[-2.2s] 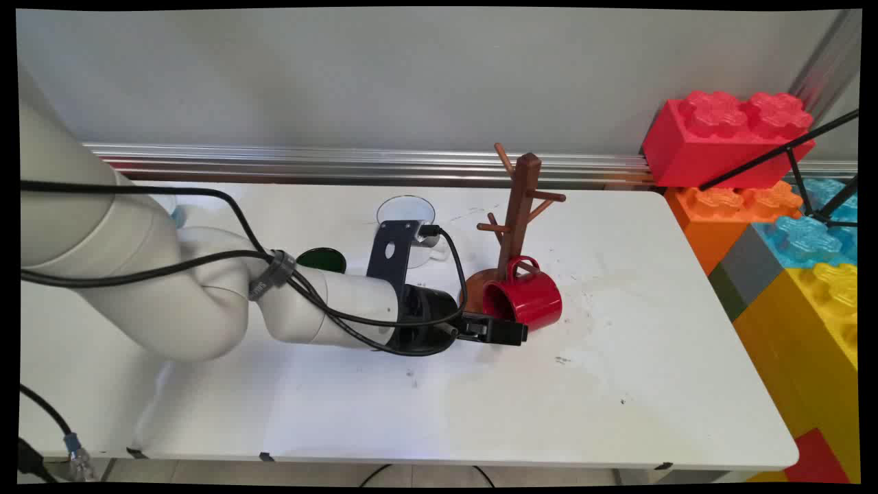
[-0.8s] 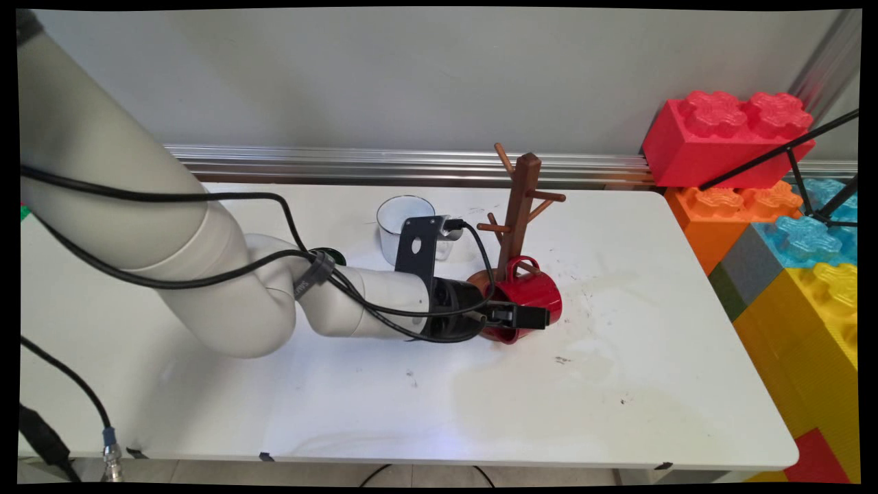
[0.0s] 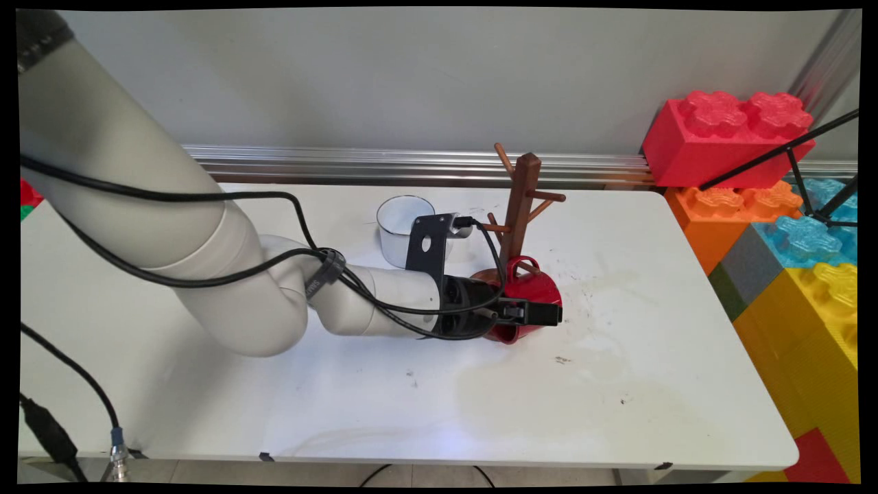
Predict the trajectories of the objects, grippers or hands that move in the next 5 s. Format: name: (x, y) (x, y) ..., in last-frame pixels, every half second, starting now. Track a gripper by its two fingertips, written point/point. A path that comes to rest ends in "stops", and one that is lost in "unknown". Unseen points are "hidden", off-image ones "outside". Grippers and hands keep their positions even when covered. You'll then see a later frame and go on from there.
red mug: (523, 303) (523, 303) (521, 303) (521, 303) (530, 305) (545, 310) (531, 314) (515, 317) (499, 321) (477, 322) (454, 322)
black two-finger gripper: (560, 314)/(532, 320) (551, 313)/(536, 317) (543, 313)/(534, 316) (537, 313)/(532, 314) (546, 313)/(540, 314) (561, 319)/(556, 321) (546, 326)/(540, 327) (528, 332)/(523, 333) (510, 339)/(505, 339) (489, 339)/(484, 338) (468, 339)/(463, 338)

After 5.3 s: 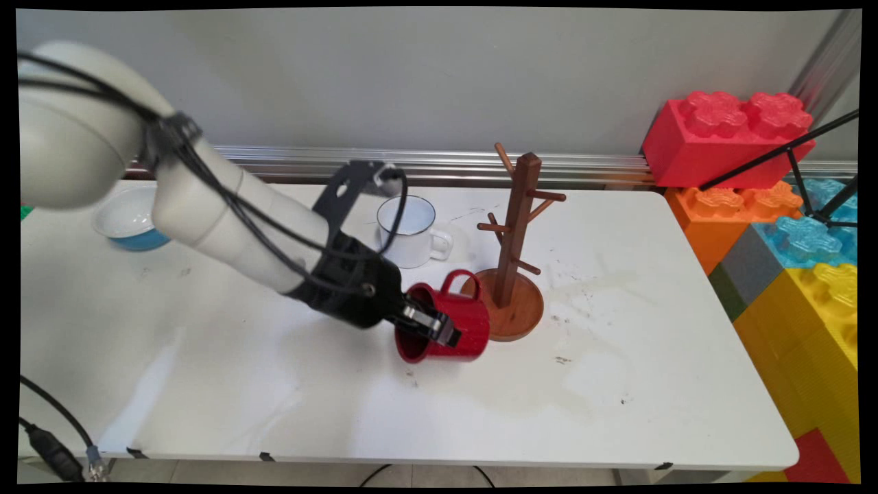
red mug: (442, 322) (417, 295) (381, 276) (358, 284) (335, 292) (318, 303) (315, 318) (311, 333) (313, 341) (318, 347) (323, 353)
black two-finger gripper: (457, 339)/(451, 338) (433, 309)/(427, 309) (398, 291)/(392, 292) (380, 300)/(374, 301) (363, 309)/(356, 309) (351, 321)/(344, 319) (350, 337)/(343, 335) (349, 353)/(342, 350) (354, 362)/(341, 356) (362, 368)/(339, 358) (369, 374)/(338, 359)

